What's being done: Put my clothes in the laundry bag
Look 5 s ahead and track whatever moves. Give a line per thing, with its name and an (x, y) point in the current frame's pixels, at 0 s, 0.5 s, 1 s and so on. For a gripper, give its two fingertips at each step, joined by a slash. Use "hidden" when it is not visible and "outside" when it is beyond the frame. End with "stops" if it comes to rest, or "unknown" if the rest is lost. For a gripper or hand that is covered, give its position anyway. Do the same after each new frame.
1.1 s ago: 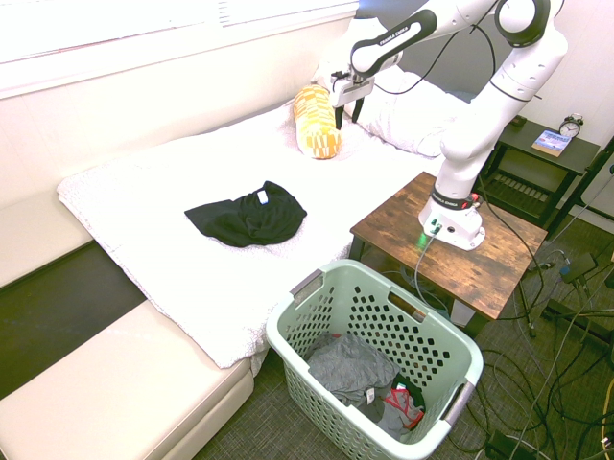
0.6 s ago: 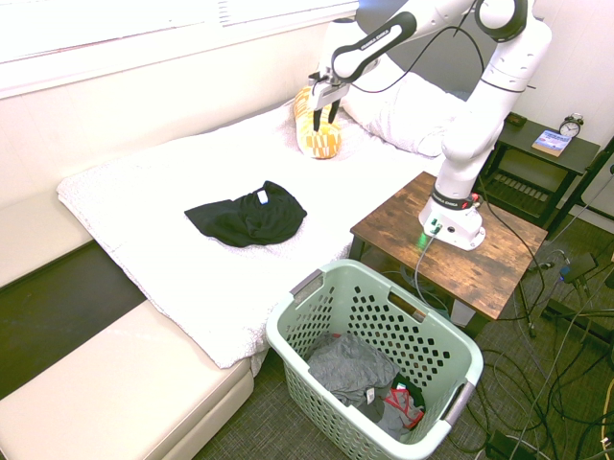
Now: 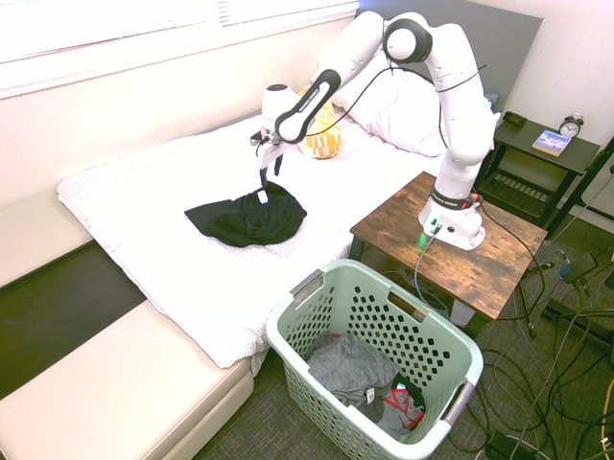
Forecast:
black garment: (251, 218) (251, 219) (251, 220) (251, 220) (252, 218) (252, 217) (251, 214) (251, 210) (267, 222) (304, 261) (341, 299)
robot gripper: (264, 187)/(276, 175) (260, 206)/(273, 192) (256, 225)/(269, 210) (254, 238)/(267, 223) (257, 231)/(266, 221) (260, 224)/(266, 218) (262, 212)/(265, 209) (262, 190)/(264, 187) (279, 193)/(279, 188) (322, 222)/(317, 210) (365, 251)/(356, 232)

